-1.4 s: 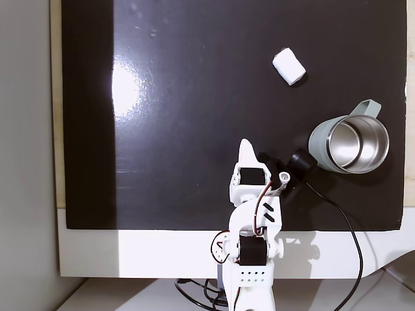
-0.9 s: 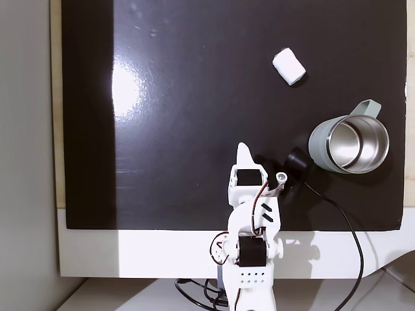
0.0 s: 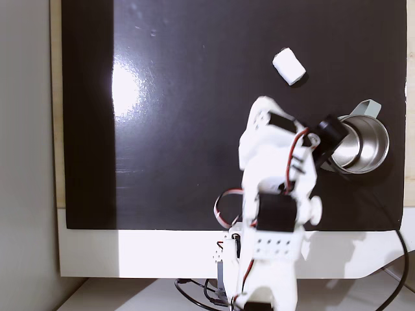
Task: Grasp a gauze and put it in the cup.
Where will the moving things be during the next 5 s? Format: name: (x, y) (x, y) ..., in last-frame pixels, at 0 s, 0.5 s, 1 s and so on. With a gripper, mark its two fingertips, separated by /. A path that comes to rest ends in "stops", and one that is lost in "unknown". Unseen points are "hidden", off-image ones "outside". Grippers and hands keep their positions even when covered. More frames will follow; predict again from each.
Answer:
gripper: (258, 98)/(258, 98) (291, 68)/(309, 54) (296, 64)/(332, 38) (286, 58)/(320, 30) (277, 64)/(307, 37) (276, 71)/(305, 46) (287, 71)/(291, 68) (290, 65)/(295, 62) (278, 52)/(282, 48) (301, 40)/(307, 36) (353, 51)/(360, 47)

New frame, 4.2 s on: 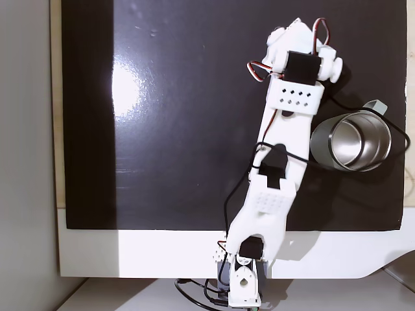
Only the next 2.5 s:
white gauze roll: hidden hidden (385, 96) (400, 123) (385, 127) (367, 132)
gripper: (280, 46)/(284, 42) (323, 35)/(329, 30) (374, 85)/(382, 81) (404, 132)/(411, 129) (385, 127)/(391, 123) (366, 140)/(371, 136)

